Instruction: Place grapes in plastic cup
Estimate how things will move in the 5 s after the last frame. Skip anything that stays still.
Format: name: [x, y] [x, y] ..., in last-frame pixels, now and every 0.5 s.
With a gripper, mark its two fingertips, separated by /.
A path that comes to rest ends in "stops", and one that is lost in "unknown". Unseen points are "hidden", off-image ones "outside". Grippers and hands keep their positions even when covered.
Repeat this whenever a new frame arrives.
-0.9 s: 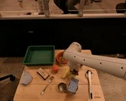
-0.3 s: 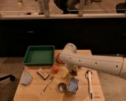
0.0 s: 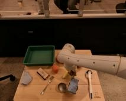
bunch of grapes: [72, 73] [71, 73] [71, 71] [70, 71] [70, 71] [70, 71] [71, 71] [72, 70] stops
robot's right gripper: [72, 72]/[71, 72] [71, 72]/[70, 72] [72, 70]/[71, 70] [71, 70]/[70, 70] [70, 71]/[69, 71] [70, 71]/[69, 71] [71, 70]/[70, 70] [73, 70]/[72, 70] [73, 70]/[72, 70] [73, 71]/[72, 71] [77, 72]/[68, 70]

